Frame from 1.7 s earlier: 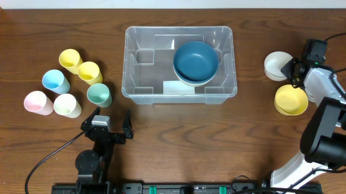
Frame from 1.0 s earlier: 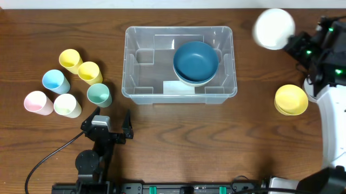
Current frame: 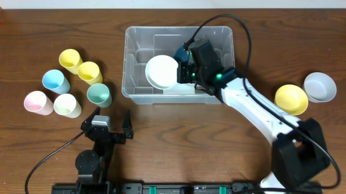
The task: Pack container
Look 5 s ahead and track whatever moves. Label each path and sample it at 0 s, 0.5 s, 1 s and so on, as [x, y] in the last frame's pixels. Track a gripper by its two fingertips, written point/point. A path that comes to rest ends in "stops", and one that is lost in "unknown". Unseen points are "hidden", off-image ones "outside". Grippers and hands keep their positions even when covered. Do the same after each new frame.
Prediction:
small white bowl: [163, 72] [167, 75] [169, 77] [170, 80] stops
large dark blue bowl: [196, 61] [200, 61] [202, 60] stops
robot's right gripper: [177, 71]/[177, 71] [181, 73]/[182, 73] [185, 73]/[185, 73] [182, 76]/[188, 76] [181, 77]/[188, 76] [226, 49]/[242, 52] [285, 77]/[300, 94] [284, 102]/[294, 117] [285, 107]/[292, 118] [287, 107]/[292, 114] [287, 111]/[290, 115]

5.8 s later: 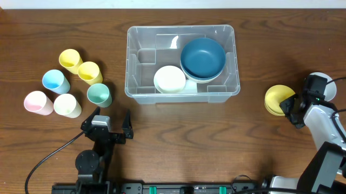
small yellow bowl: [281, 100] [280, 95] [288, 53] [223, 61] [170, 69] [168, 76] [168, 78] stops
robot's right gripper: [288, 112]/[288, 112] [289, 104]/[289, 104] [298, 60]/[298, 60] [229, 48]/[229, 48] [180, 71]/[180, 71] [178, 74]/[185, 73] [178, 75]/[186, 75] [240, 48]/[252, 52] [299, 69]/[306, 79] [322, 88]/[327, 99] [323, 95]/[327, 104]

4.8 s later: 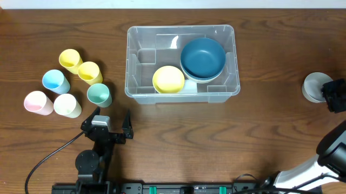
small grey bowl: [318, 87] [315, 85] [313, 79] [283, 40] [211, 38] [175, 59] [169, 75] [167, 77] stops
robot's right gripper: [325, 96]/[329, 106] [321, 99]/[323, 102] [319, 92]/[319, 92] [309, 39]/[309, 39] [207, 43]/[207, 43] [178, 65]/[179, 65] [181, 76]/[183, 76] [175, 78]/[181, 77] [179, 81]/[179, 81] [177, 82]/[184, 81] [176, 82]/[182, 80]

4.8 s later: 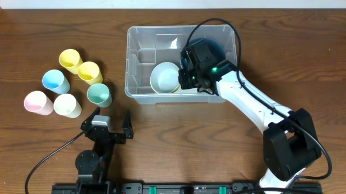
robot's right gripper: [178, 81]/[184, 80] [173, 83]/[180, 81] [176, 83]/[182, 81] [176, 83]/[181, 82] [169, 76]/[174, 75] [164, 80]/[169, 78] [163, 79]/[167, 77] [162, 76]/[166, 74] [162, 77]/[166, 76] [162, 72]/[168, 70] [158, 69]/[168, 65]

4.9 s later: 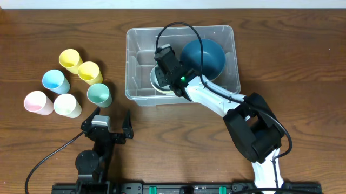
small grey bowl: [165, 77] [165, 75] [165, 75] [165, 75] [166, 78] [166, 83] [167, 85] [167, 86] [167, 86] [164, 84] [161, 82]
clear plastic container: [182, 65] [182, 65] [182, 65] [182, 65] [182, 67] [182, 71] [182, 73] stops
robot's right gripper: [159, 71]/[169, 67] [155, 64]/[166, 60] [155, 71]/[162, 68] [157, 81]/[159, 80] [161, 93]/[163, 92] [162, 98]/[164, 97] [162, 102]/[164, 101] [160, 103]/[164, 101] [155, 104]/[161, 100] [154, 104]/[156, 103] [151, 95]/[152, 94]

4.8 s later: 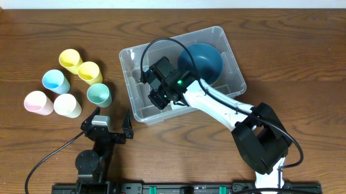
small white bowl: hidden hidden hidden [156, 82] [156, 82] [156, 82] [156, 82] [156, 82] [155, 78] [155, 74] [155, 74]
small grey bowl: [162, 82] [160, 81] [157, 80] [156, 80] [156, 80] [156, 80] [156, 80] [156, 80] [155, 75] [155, 71] [155, 71]
robot's right gripper: [152, 99]/[153, 98] [148, 86]/[149, 85] [143, 80]/[148, 75] [147, 94]/[156, 86] [153, 93]/[153, 93] [157, 100]/[157, 100] [158, 101]/[158, 101] [158, 100]/[158, 100] [159, 92]/[159, 92] [159, 90]/[159, 90] [154, 84]/[156, 83]

